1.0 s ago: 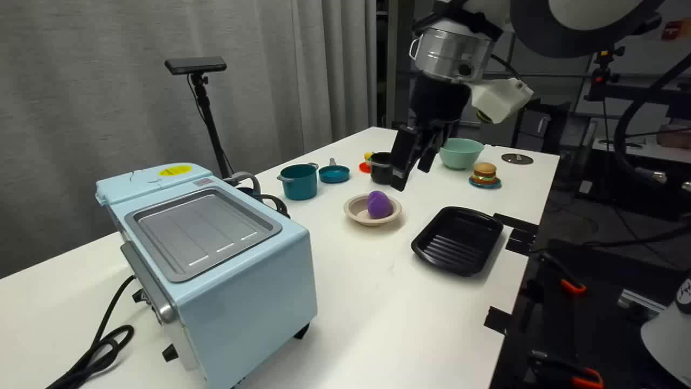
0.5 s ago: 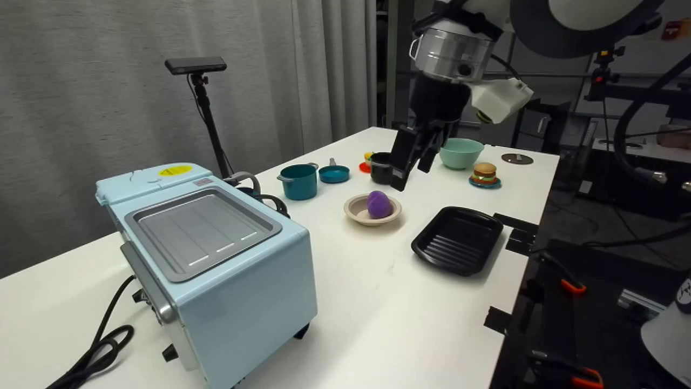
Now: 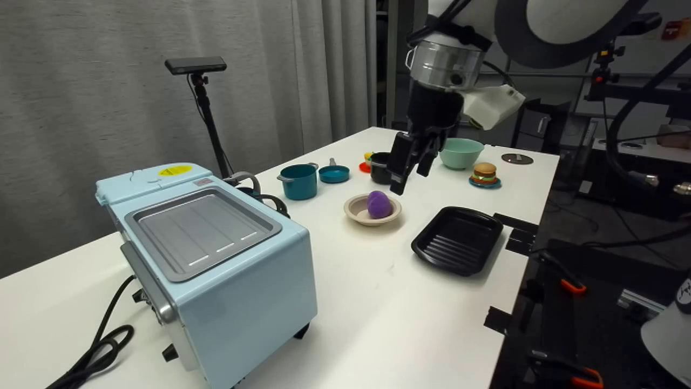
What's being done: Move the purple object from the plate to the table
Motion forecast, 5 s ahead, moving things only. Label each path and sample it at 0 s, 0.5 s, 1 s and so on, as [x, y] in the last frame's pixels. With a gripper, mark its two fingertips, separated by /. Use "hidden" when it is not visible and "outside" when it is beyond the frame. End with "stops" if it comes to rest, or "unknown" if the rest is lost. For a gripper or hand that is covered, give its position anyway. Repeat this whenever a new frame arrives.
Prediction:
purple toy fruit: [379, 205] [379, 205] [379, 205] [379, 205] [379, 205] [380, 206] [374, 205] [366, 193] [364, 162] [383, 148] [414, 152]
gripper: [420, 173]/[397, 190] [404, 176]/[380, 190] [388, 192]/[365, 206] [387, 194]/[364, 207] [387, 194]/[365, 207] [388, 201]/[369, 213] [378, 207]/[369, 212] [366, 196]/[359, 200] [360, 166]/[353, 169] [384, 141]/[377, 143] [419, 155]/[412, 158]

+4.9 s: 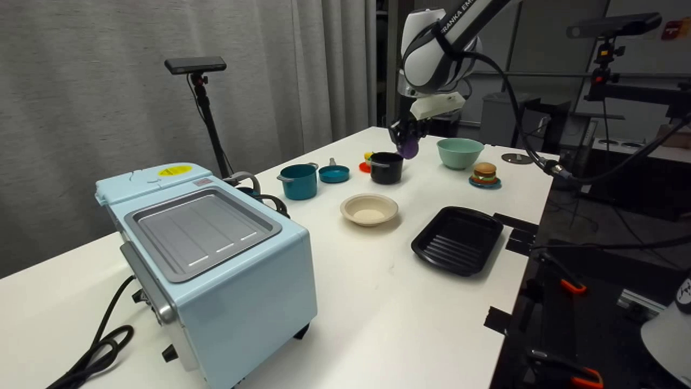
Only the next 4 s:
purple toy fruit: [407, 147] [431, 166] [441, 185] [439, 187] [438, 190] stops
gripper: [411, 150]/[403, 152] [435, 168]/[428, 171] [444, 187]/[437, 190] [443, 195]/[437, 199] [444, 191]/[428, 201] [437, 179]/[416, 192] [431, 163]/[409, 175] [429, 150]/[405, 160] [429, 150]/[406, 160]

